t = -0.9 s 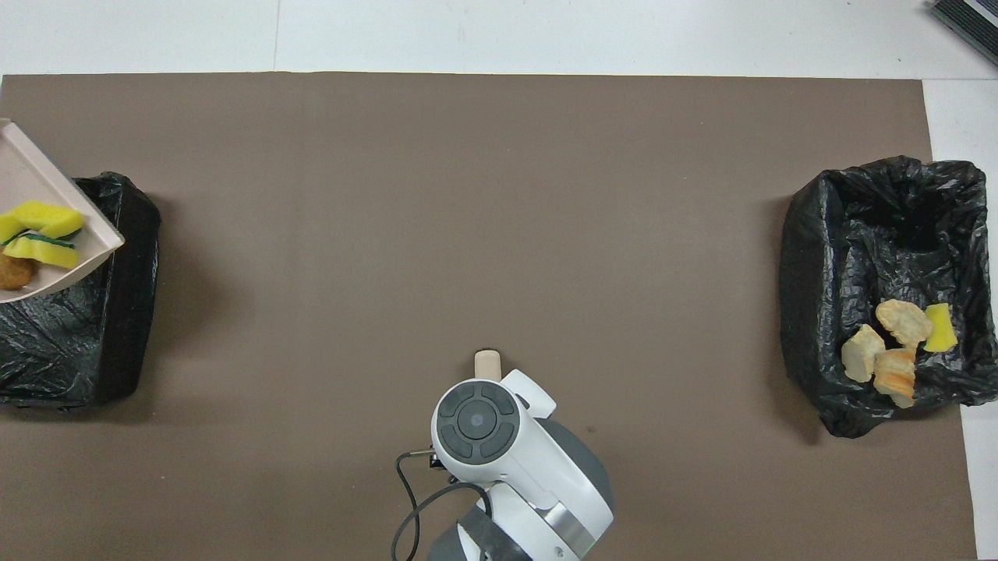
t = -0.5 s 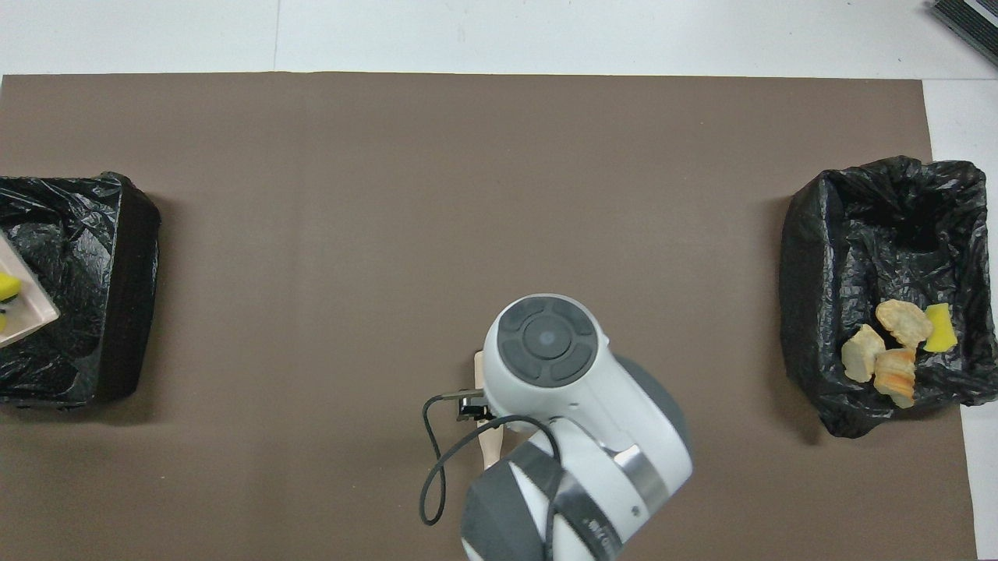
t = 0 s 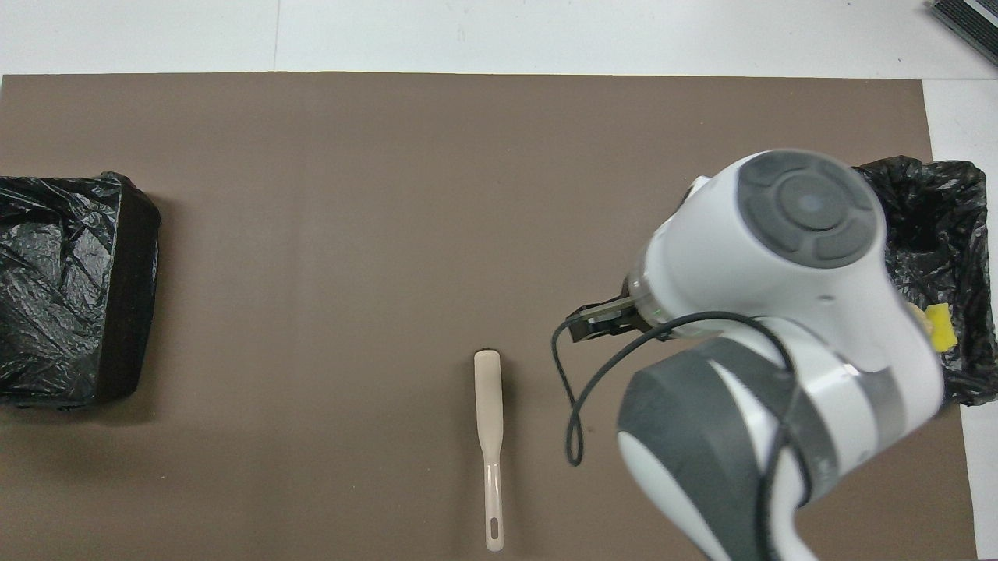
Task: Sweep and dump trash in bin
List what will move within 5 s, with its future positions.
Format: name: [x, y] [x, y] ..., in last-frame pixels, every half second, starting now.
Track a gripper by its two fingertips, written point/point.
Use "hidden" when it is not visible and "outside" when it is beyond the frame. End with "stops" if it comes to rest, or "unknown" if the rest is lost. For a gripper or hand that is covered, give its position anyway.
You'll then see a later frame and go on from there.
beige dustpan: hidden hidden hidden [75, 179] [94, 177] [114, 175] [207, 176] [379, 188] [494, 237] stops
yellow and green sponge: hidden [24, 335] [55, 337] stops
brown nugget: hidden [19, 289] [36, 240] [30, 238] hidden hidden hidden hidden [30, 238] stops
robot's left gripper: outside outside outside outside outside [28, 245]/[6, 225] [177, 252]/[159, 233] [381, 266]/[359, 260] [493, 303]/[474, 301] [502, 295]/[483, 295] [507, 268]/[454, 273]
robot's right gripper: [671, 305]/[598, 325] [823, 264]/[741, 276] [905, 253]/[822, 260] [951, 247]/[867, 252] [947, 258]/[863, 264] stops

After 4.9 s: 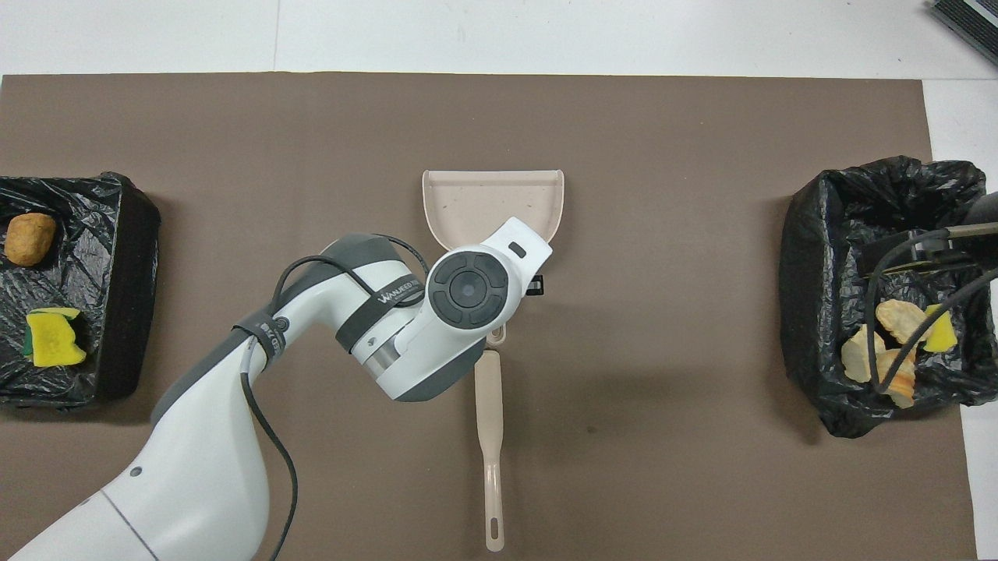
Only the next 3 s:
robot's left gripper: [515, 283]/[472, 286] [428, 232]/[364, 237] [258, 220]/[183, 214] [149, 232]/[64, 224] [95, 270]/outside [77, 291]/outside [71, 296]/outside

